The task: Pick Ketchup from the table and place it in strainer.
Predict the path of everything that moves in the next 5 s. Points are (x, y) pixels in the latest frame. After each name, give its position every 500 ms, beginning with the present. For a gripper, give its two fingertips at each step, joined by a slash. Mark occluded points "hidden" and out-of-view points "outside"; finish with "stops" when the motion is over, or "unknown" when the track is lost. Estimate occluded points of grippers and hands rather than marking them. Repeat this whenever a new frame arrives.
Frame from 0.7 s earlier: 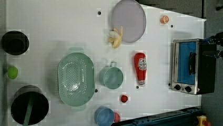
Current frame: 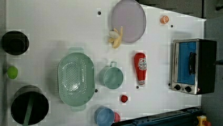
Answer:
red plush ketchup bottle: (140, 68) (140, 68) (140, 68) (140, 68) (140, 68) (140, 66) (150, 62) (170, 58) (142, 65) (103, 74) (78, 78)
robot gripper: (214, 63)/(222, 66) (179, 67)/(190, 72) (157, 68)/(169, 71) (147, 66)/(158, 66) (139, 67)/(148, 66) (135, 70)/(142, 69) (143, 66)/(149, 66) (161, 62)/(166, 62) (132, 71)/(139, 71) (92, 80)/(100, 81) (71, 82)/(81, 82)

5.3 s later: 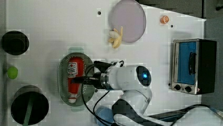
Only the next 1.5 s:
robot gripper: (71, 81)/(84, 81) (104, 79)/(120, 81) (155, 68)/(171, 79) (196, 48)/(203, 66)

